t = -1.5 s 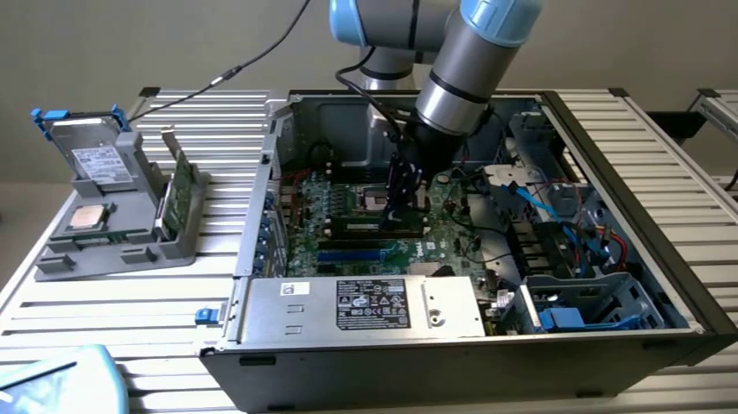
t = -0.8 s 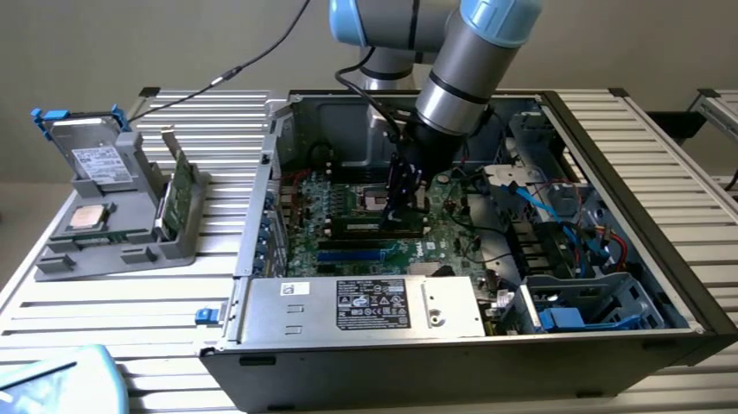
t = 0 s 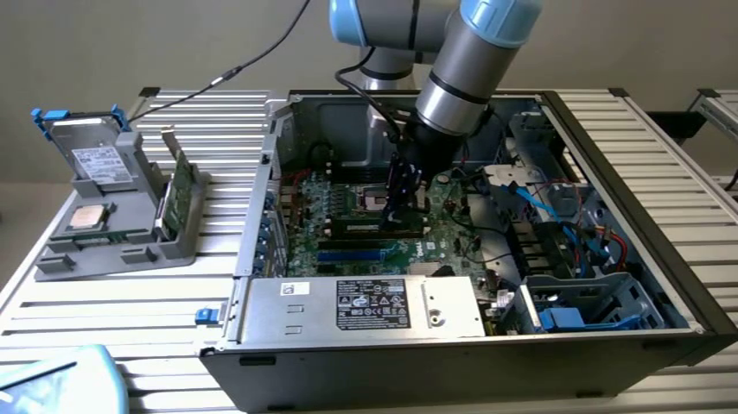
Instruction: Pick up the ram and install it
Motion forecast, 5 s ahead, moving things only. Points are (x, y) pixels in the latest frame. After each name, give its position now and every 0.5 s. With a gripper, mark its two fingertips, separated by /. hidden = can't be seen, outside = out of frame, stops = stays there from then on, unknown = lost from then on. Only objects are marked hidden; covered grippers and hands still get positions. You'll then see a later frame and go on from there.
gripper: (385, 223)/(386, 226) (384, 217)/(387, 231) (383, 212)/(387, 228) (382, 207)/(386, 224) (387, 207)/(391, 223) (385, 201)/(389, 217) (381, 197)/(385, 214) (378, 195)/(382, 211) stops

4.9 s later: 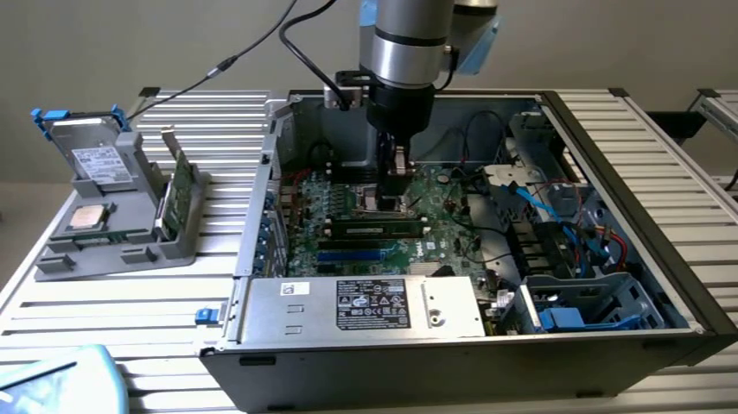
gripper: (383, 195)/(386, 208) (384, 201)/(384, 202) (384, 201)/(384, 202) (384, 201)/(384, 202) (384, 201)/(384, 202) (387, 201)/(387, 202) (394, 201)/(394, 202) (395, 201)/(395, 202) (396, 203)/(396, 203) (397, 205)/(398, 206) (397, 209)/(397, 209)

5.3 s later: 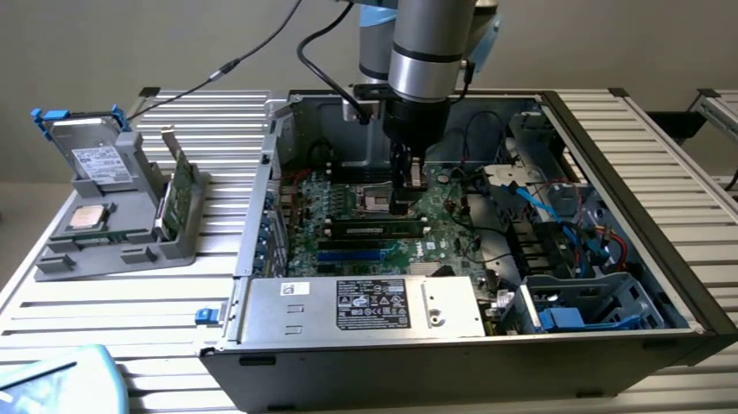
gripper: (397, 209)/(397, 210) (397, 210)/(397, 211) (397, 214)/(397, 214) (396, 217)/(397, 217) (396, 218)/(396, 219) (396, 218)/(396, 219) (396, 220)/(396, 220) (396, 221)/(396, 221) (396, 219)/(396, 220) (391, 218)/(392, 218) (382, 218)/(382, 218)

